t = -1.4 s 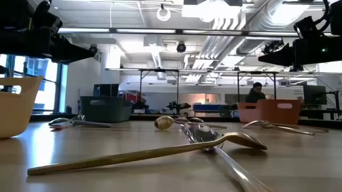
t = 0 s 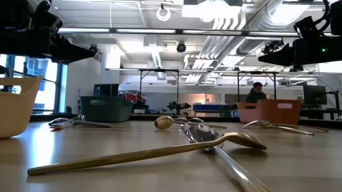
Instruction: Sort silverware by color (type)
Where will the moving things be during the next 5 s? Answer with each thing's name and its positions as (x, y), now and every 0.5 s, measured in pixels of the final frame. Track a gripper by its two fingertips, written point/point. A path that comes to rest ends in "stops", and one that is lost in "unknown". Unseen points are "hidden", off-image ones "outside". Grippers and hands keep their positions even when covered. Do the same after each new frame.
copper spoon: (280, 125) (280, 125) (280, 125) (280, 125) (280, 125) (280, 125) (280, 125) (280, 125) (282, 125) (270, 110) (267, 97)
robot's left gripper: (94, 55)/(94, 55) (94, 55)/(94, 55) (94, 55)/(94, 55) (95, 54)/(95, 54) (95, 45)/(95, 45) (95, 52)/(95, 52) (95, 51)/(95, 51) (95, 53)/(95, 53) stops
robot's right gripper: (259, 61)/(259, 61) (259, 61)/(259, 61) (259, 60)/(259, 60) (259, 49)/(259, 49) (262, 22)/(262, 22) (245, 56)/(245, 57) (280, 90)/(282, 94) (295, 123)/(295, 123) (298, 135)/(298, 134) (285, 115)/(285, 115) (256, 73)/(256, 73)

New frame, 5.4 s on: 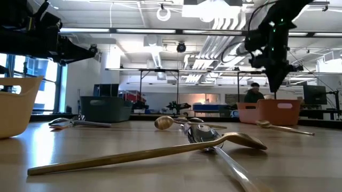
gold spoon: (184, 124) (184, 124) (184, 124) (184, 124) (184, 124) (184, 124) (184, 124) (184, 124) (178, 113) (158, 70) (143, 35)
robot's left gripper: (95, 55)/(95, 55) (95, 55)/(95, 55) (95, 56)/(95, 56) (96, 60)/(96, 60) (96, 64)/(96, 64) (98, 63)/(98, 63) (98, 66)/(98, 66) (98, 66)/(98, 66) (98, 62)/(98, 62) (99, 63)/(98, 58) (108, 44)/(106, 36)
robot's right gripper: (274, 93)/(274, 93) (273, 114)/(273, 114) (274, 108)/(276, 107) (242, 79)/(242, 79) (219, 57)/(219, 59) (211, 97)/(209, 99) (202, 128)/(201, 128) (202, 131)/(202, 131) (194, 117)/(194, 117) (164, 72)/(164, 72) (144, 40)/(144, 40)

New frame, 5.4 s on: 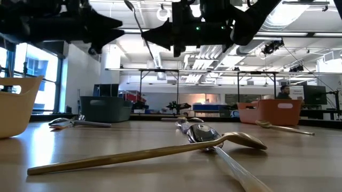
gold spoon: (141, 29) (140, 24) (140, 22) (134, 11) (109, 3) hidden hidden (1, 63) hidden hidden hidden
robot's left gripper: (127, 32)/(125, 24) (143, 20)/(141, 13) (146, 11)/(145, 8) (141, 2)/(141, 2) outside outside outside outside outside outside (77, 65)/(77, 65)
robot's right gripper: (143, 36)/(143, 36) (142, 35)/(142, 35) (142, 33)/(142, 34) (146, 32)/(147, 36) (173, 62)/(173, 62) (191, 78)/(191, 78) (191, 67)/(191, 67) (192, 69)/(192, 69) (192, 69)/(192, 69) (192, 67)/(192, 67) (195, 67)/(195, 67)

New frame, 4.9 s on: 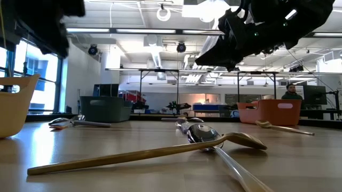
gray-handled spoon: (80, 123) (80, 123) (80, 123) (84, 120) (97, 105) hidden hidden hidden hidden hidden hidden
robot's left gripper: (69, 57)/(69, 57) (86, 90)/(85, 89) (91, 117)/(85, 117) (81, 129)/(78, 129) (109, 95)/(109, 95) (104, 91)/(104, 91) (112, 99)/(112, 99) (108, 106)/(110, 105) (109, 96)/(113, 95) (139, 61)/(140, 60) (148, 54)/(149, 54)
robot's right gripper: (196, 64)/(196, 64) (190, 66)/(190, 66) (195, 75)/(195, 75) (196, 76)/(196, 76) (201, 76)/(201, 76) (200, 76)/(200, 76) (199, 74)/(199, 74) (199, 74)/(199, 74) (199, 73)/(199, 73) (217, 70)/(217, 70) (266, 88)/(266, 88)

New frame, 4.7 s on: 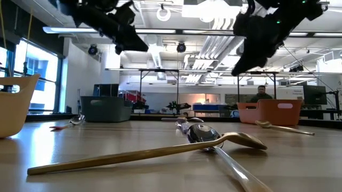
copper spoon: hidden hidden hidden hidden hidden (335, 141) (302, 124) (270, 108) (251, 98) hidden hidden
robot's left gripper: (149, 50)/(149, 49) (148, 54)/(148, 54) (149, 52)/(149, 51) (151, 46)/(151, 45) (151, 43)/(151, 42) (151, 44)/(151, 43) (151, 47)/(151, 46) (150, 52)/(150, 51) (149, 56)/(149, 56) (149, 56)/(149, 56) (154, 52)/(154, 52)
robot's right gripper: (233, 76)/(233, 76) (286, 84)/(286, 84) (333, 51)/(332, 56) outside outside outside (292, 71)/(292, 71) (252, 89)/(252, 89) (256, 106)/(256, 106) (259, 116)/(259, 116) (243, 92)/(244, 92)

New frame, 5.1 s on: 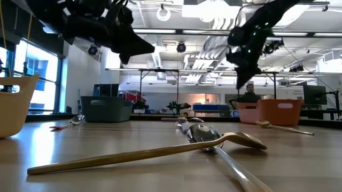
gold spoon: (155, 153) (155, 153) (155, 153) (155, 151) (156, 148) (146, 136) (112, 78) (64, 11) (3, 42) (2, 90) hidden
silver spoon with wooden handle: (227, 159) (227, 159) (227, 159) (226, 159) (225, 159) (221, 159) (213, 159) stops
robot's left gripper: (155, 50)/(155, 50) (152, 47)/(152, 47) (170, 87)/(171, 85) (184, 107)/(194, 98) (178, 153)/(190, 155) (163, 162)/(164, 163) (143, 80)/(143, 80) outside outside outside outside
robot's right gripper: (237, 89)/(237, 89) (227, 71)/(227, 71) (227, 51)/(227, 51) (226, 45)/(226, 45) (226, 44)/(226, 44) (226, 42)/(226, 42) (225, 41)/(225, 41) (226, 42)/(226, 42) (226, 41)/(226, 41) (225, 38)/(225, 38) (225, 41)/(225, 41)

